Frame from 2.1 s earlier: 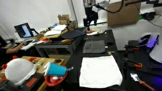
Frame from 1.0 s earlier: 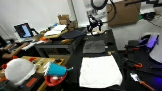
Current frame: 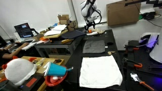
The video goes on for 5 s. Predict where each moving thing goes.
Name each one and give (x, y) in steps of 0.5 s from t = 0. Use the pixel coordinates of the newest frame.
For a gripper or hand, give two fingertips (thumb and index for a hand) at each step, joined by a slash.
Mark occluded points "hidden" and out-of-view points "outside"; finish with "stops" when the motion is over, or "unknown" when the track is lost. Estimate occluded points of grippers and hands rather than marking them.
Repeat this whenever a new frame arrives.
human hand on the right: (26, 44)/(29, 43) (26, 44)/(29, 43) (26, 44)/(29, 43) (26, 44)/(29, 43) (26, 43)/(28, 43) (25, 43)/(28, 42) (25, 43)/(28, 42) (26, 43)/(29, 43) (26, 44)/(29, 43) (25, 43)/(28, 42) (25, 42)/(27, 41)
gripper: (94, 29)/(89, 32) (97, 29)/(91, 31) (96, 29)/(91, 31) (98, 29)/(93, 31) (101, 27)/(96, 29) (99, 28)/(95, 30) (100, 30)/(96, 32) (98, 28)/(97, 29) (94, 28)/(94, 28) (96, 31)/(96, 31) (98, 32)/(98, 32)

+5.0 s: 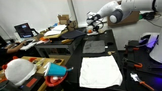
small rolled white cloth: (93, 33) (93, 33) (93, 33) (93, 33) (93, 33) (94, 33) (94, 34) (95, 35) stops
human hand on the right: (25, 42)/(27, 41) (21, 40)/(23, 39) (9, 34)/(11, 32) outside outside outside outside outside outside outside outside
gripper: (98, 32)/(98, 32) (98, 30)/(97, 31) (98, 28)/(95, 30) (98, 27)/(94, 29) (97, 28)/(96, 28) (97, 30)/(97, 30) (97, 32)/(97, 32) (99, 34)/(99, 34) (101, 34)/(101, 34) (98, 34)/(98, 34) (98, 33)/(98, 33)

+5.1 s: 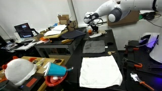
gripper: (98, 33)/(98, 33) (101, 34)/(101, 34) (102, 35)/(102, 35) (101, 35)/(101, 35) (99, 34)/(98, 35) (99, 34)/(98, 35) (99, 34)/(98, 35) (98, 33)/(96, 36) (96, 32)/(94, 35) (96, 32)/(94, 34) (97, 33)/(96, 35)

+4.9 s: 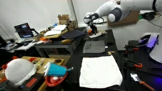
beige checked cloth: (99, 32) (98, 32) (97, 33) (95, 33) (92, 34) (91, 34) stops
small rolled white cloth: (95, 35) (94, 36) (92, 36) (90, 36) (87, 37) (85, 37) stops
gripper: (97, 33)/(96, 35) (97, 35)/(97, 35) (95, 36)/(95, 36) (92, 36)/(92, 36) (89, 36)/(89, 37) (86, 37)/(86, 37) (87, 35)/(86, 36) (89, 29)/(87, 32) (91, 29)/(91, 32) (93, 31)/(94, 34) (94, 32)/(94, 34)

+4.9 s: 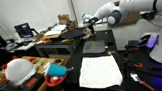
beige checked cloth: (90, 34) (90, 34) (90, 34) (91, 34) (91, 34) (93, 33) (94, 33) (95, 32) (94, 30) (94, 28) (95, 26)
gripper: (94, 31)/(94, 34) (95, 34)/(95, 35) (95, 34)/(95, 34) (96, 34)/(96, 34) (97, 34)/(97, 34) (100, 33)/(100, 33) (101, 31)/(101, 31) (100, 29)/(100, 29) (98, 26)/(98, 26) (96, 21)/(96, 21) (96, 16)/(96, 16)

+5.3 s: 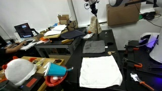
beige checked cloth: (95, 26) (96, 27) (98, 28) (99, 30) (99, 30) (100, 31) (100, 33) stops
human hand on the left: (12, 46)/(14, 45) (12, 46)/(14, 45) (12, 46)/(14, 45) (12, 46)/(14, 45) (12, 46)/(14, 45) (12, 46)/(14, 45) (12, 46)/(15, 45) (13, 46)/(16, 45) (14, 46)/(17, 45) (15, 45)/(18, 44) (15, 44)/(19, 44)
gripper: (96, 16)/(96, 16) (98, 19)/(98, 19) (100, 20)/(100, 20) (100, 20)/(100, 20) (100, 20)/(100, 20) (99, 25)/(100, 25) (100, 29)/(100, 29) (99, 30)/(99, 30) (96, 29)/(96, 31) (90, 33)/(89, 36) (91, 36)/(92, 39)

